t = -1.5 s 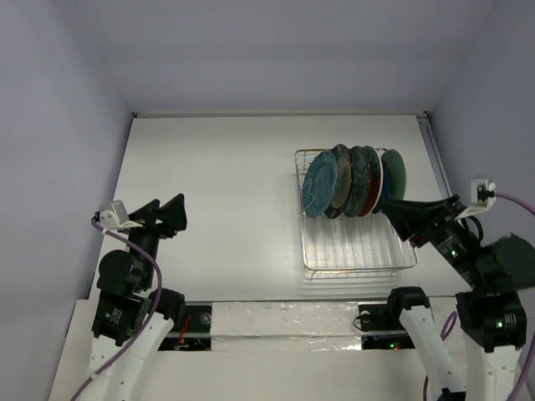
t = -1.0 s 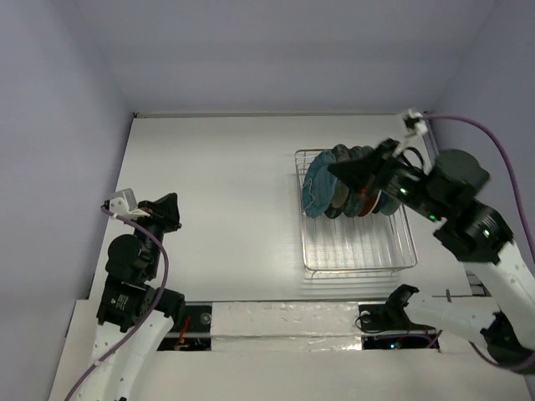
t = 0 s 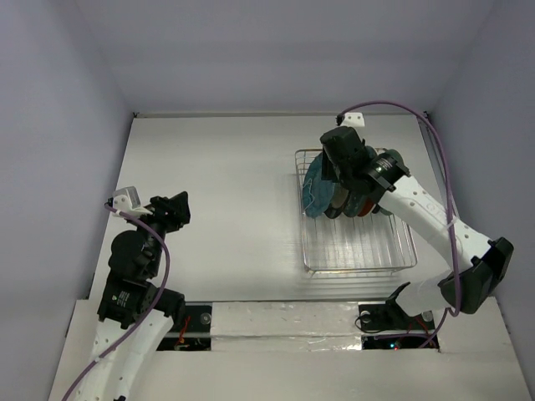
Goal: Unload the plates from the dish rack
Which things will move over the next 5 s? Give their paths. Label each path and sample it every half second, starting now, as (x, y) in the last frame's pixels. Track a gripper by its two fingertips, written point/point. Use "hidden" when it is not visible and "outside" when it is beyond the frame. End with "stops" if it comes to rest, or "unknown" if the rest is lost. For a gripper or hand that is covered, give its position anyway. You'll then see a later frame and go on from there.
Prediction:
teal scalloped plate: (319, 184) (319, 184) (319, 184) (312, 185) (276, 189) (239, 193) (213, 195) stops
right gripper: (324, 180)/(337, 182) (324, 181)/(335, 183) (324, 182)/(333, 183) (317, 182)/(323, 184) (285, 184)/(290, 187) (253, 187)/(257, 191) (229, 187)/(234, 191) (227, 187)/(236, 190) (250, 183)/(264, 185) (336, 176)/(349, 179) (338, 184)/(347, 186)

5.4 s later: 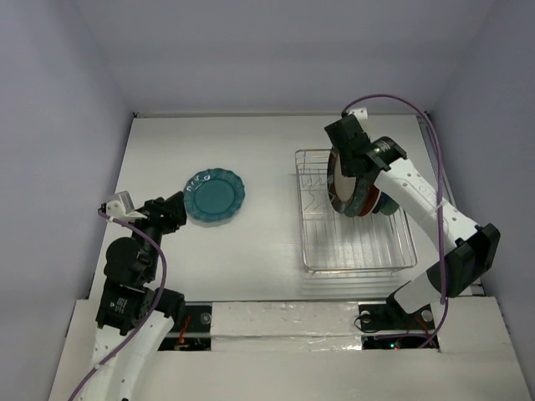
beige plate with dark striped rim: (343, 176) (320, 134) (229, 180) (214, 183) (213, 191) stops
right gripper: (344, 175)/(349, 176) (343, 138)/(346, 146) (248, 177)/(253, 180) (233, 182)/(239, 186) (231, 191)/(237, 195) (228, 195)/(242, 198) (235, 194)/(249, 200) (314, 184)/(326, 190) (354, 181)/(367, 186) (355, 183)/(368, 188) (362, 180)/(373, 185)

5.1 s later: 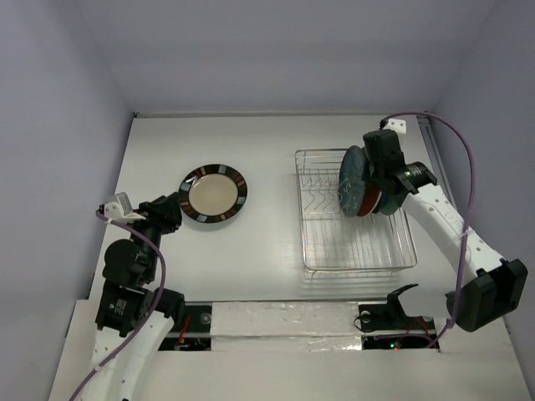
dark teal plate with white specks: (352, 181) (349, 180) (353, 181) (353, 181) (358, 169) (311, 154) (232, 185) (217, 193) (222, 194) stops
right gripper: (363, 180)/(374, 185) (359, 193)/(368, 194) (357, 170)/(373, 173) (356, 174)/(365, 176) (360, 166)/(366, 168) (331, 158)/(335, 163) (250, 180)/(256, 184) (233, 191)/(240, 195) (235, 195)/(248, 195) stops

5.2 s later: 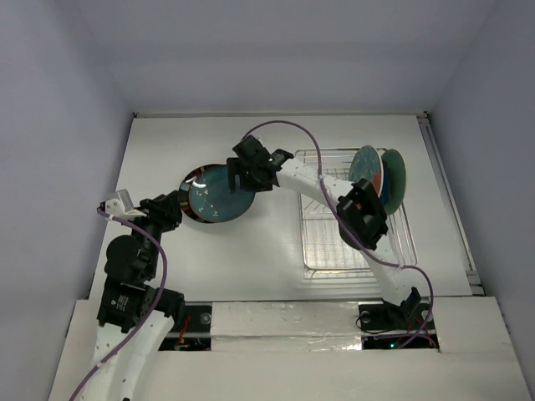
red plate with teal flower: (365, 180) (365, 180) (365, 180) (365, 180) (366, 180) (365, 172) (338, 154) (249, 158) (218, 182) (211, 184) (214, 190)
right gripper: (232, 192)/(247, 190) (225, 192)/(240, 190) (304, 168)/(316, 171) (364, 175)/(379, 180) (368, 180)/(380, 182) (374, 172)/(380, 175) (359, 159)/(364, 165) (272, 159)/(278, 164) (239, 183)/(245, 186) (230, 187)/(238, 191) (223, 195)/(239, 197)

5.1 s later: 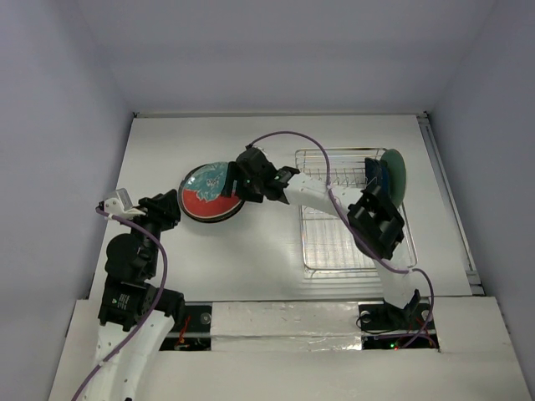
navy leaf-shaped plate: (378, 185) (378, 185) (378, 185) (378, 185) (379, 185) (377, 176) (348, 156) (292, 191) (250, 257) (243, 259) (246, 259)
right gripper: (222, 195)/(239, 198) (245, 202)/(259, 202) (336, 188)/(347, 191) (370, 177)/(381, 181) (365, 175)/(374, 177) (362, 169)/(368, 169) (345, 158)/(351, 160) (307, 192)/(313, 195) (268, 244)/(274, 247) (258, 247)/(264, 249) (258, 248)/(266, 248)

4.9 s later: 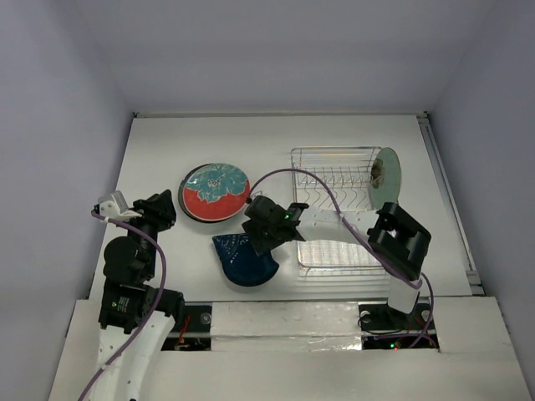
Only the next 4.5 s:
pale green plate with flower: (385, 180) (385, 180) (385, 180) (385, 180) (388, 172) (384, 157) (329, 116) (243, 164) (216, 185) (214, 190)
right gripper: (255, 253)/(262, 254) (336, 197)/(346, 201) (372, 180)/(385, 186) (385, 176)/(401, 182) (386, 168)/(396, 171) (381, 156)/(387, 158) (351, 121)/(354, 130) (265, 163)/(270, 168) (232, 183)/(239, 188) (223, 195)/(238, 199)

